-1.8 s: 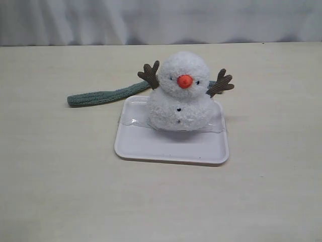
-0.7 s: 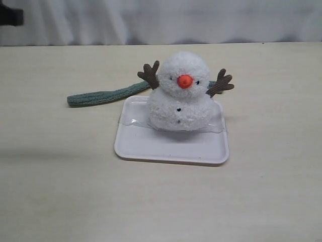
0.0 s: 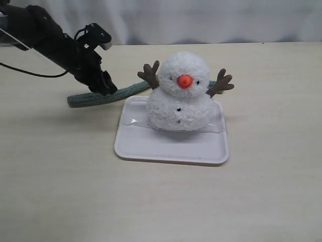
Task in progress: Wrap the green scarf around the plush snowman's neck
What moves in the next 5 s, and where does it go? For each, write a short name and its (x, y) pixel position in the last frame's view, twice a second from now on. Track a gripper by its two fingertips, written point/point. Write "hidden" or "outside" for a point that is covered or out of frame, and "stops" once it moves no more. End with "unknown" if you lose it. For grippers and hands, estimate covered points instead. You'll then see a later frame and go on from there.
green scarf: (137, 90) (137, 90) (137, 90) (134, 76) (118, 35) (137, 21) (206, 44) (210, 63) (189, 69) (181, 74) (183, 81)
left gripper: (106, 95)/(116, 91) (131, 101)/(140, 92) (134, 103)/(139, 92) (131, 87)/(135, 68) (119, 26)/(127, 12) outside (216, 19)/(225, 0) (216, 49)/(224, 16) (187, 57)/(188, 29) (175, 63)/(172, 39) (179, 72)/(174, 48)

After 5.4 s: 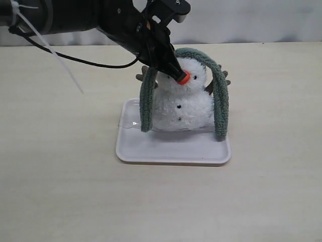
green scarf: (185, 86) (184, 86) (185, 87) (185, 87) (181, 81) (179, 79) (180, 82) stops
left gripper: (183, 80)/(176, 55) (180, 72)/(177, 49) (196, 70)/(198, 48) (205, 78)/(207, 54) (191, 77)/(191, 51) (182, 73)/(181, 48) (181, 73)/(182, 49) (169, 59)/(168, 34) (135, 50)/(134, 15) (106, 58)/(111, 8) (112, 80)/(117, 23)

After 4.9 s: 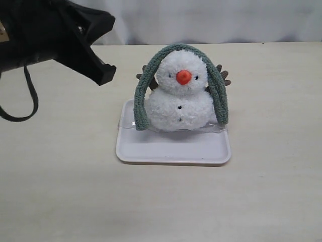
left gripper: (110, 77)/(114, 20) (122, 93)/(129, 33) (92, 87)/(105, 24) (63, 81)/(82, 16) (39, 79)/(63, 12) (39, 92)/(64, 26) (38, 98)/(64, 33) stops
right gripper: outside outside outside outside (211, 36)/(216, 43) (182, 40)/(188, 49) (185, 49)/(195, 54) (187, 53)/(200, 56) (192, 61)/(209, 65) (210, 56)/(220, 70) (207, 85)/(220, 90)

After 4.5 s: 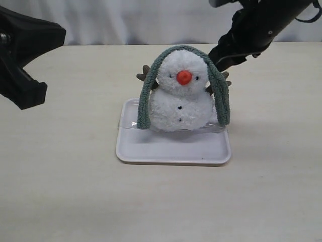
green scarf: (184, 82) (184, 82) (184, 83) (184, 86) (183, 86) (182, 86) (182, 86) (182, 86) (183, 87) (185, 90) (189, 93)
white plush snowman: (182, 92) (182, 92) (182, 93) (182, 93) (182, 93) (182, 93) (182, 93) (182, 93) (180, 94) (182, 96) (185, 100)
left gripper: (39, 99)/(65, 35) (39, 99)/(65, 35) (39, 99)/(65, 35) (39, 100)/(65, 36) (39, 103)/(66, 38) (50, 109)/(74, 45) (105, 119)/(114, 72) (138, 115)/(140, 84) (149, 127)/(155, 95) (150, 137)/(158, 104) (150, 140)/(160, 109)
right gripper: (210, 56)/(220, 70) (207, 85)/(220, 90) (205, 104)/(219, 105) (202, 105)/(218, 111) (203, 99)/(216, 108) (202, 87)/(211, 99) (188, 64)/(197, 72) (184, 57)/(192, 62) (179, 63)/(185, 68) (176, 59)/(181, 66) (175, 54)/(184, 61)

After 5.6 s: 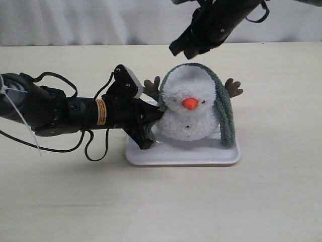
green scarf: (192, 98) (192, 99) (192, 99) (191, 96) (190, 93) (190, 95) (193, 98) (192, 106) (190, 113) (189, 113) (187, 108)
left gripper: (149, 146)/(163, 114) (149, 146)/(163, 114) (150, 143)/(163, 112) (152, 130)/(164, 99) (155, 116)/(166, 87) (155, 125)/(166, 98) (162, 115)/(170, 88) (159, 127)/(170, 104) (154, 144)/(169, 126) (153, 145)/(169, 130) (154, 137)/(165, 122)
right gripper: (171, 50)/(188, 57) (169, 57)/(189, 63) (169, 62)/(190, 69) (172, 62)/(190, 74) (176, 62)/(190, 79) (175, 46)/(190, 61) (178, 68)/(195, 83) (179, 74)/(196, 89) (180, 73)/(195, 89) (183, 71)/(197, 87) (191, 62)/(200, 80)

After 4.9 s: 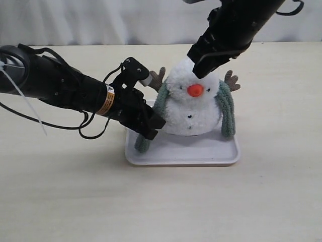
green scarf: (187, 108) (187, 107) (186, 106) (187, 107) (192, 110) (195, 112) (196, 113) (198, 120) (197, 117) (194, 111) (194, 111)
white plush snowman: (192, 98) (191, 98) (191, 98) (191, 98) (192, 98) (192, 97) (192, 98) (194, 105) (194, 103) (192, 96) (192, 96)
left gripper: (154, 137)/(165, 123) (152, 136)/(163, 121) (151, 136)/(161, 120) (150, 136)/(160, 119) (150, 137)/(162, 121) (147, 150)/(162, 136) (143, 159)/(155, 143) (143, 172)/(157, 159) (143, 167)/(156, 153) (133, 142)/(152, 131) (110, 121)/(133, 108)
right gripper: (190, 56)/(198, 76) (197, 85)/(209, 96) (203, 113)/(220, 116) (210, 138)/(231, 135) (214, 146)/(238, 147) (214, 132)/(231, 139) (214, 112)/(233, 120) (201, 49)/(228, 56) (190, 56)/(199, 65) (208, 51)/(215, 59) (228, 44)/(234, 54)

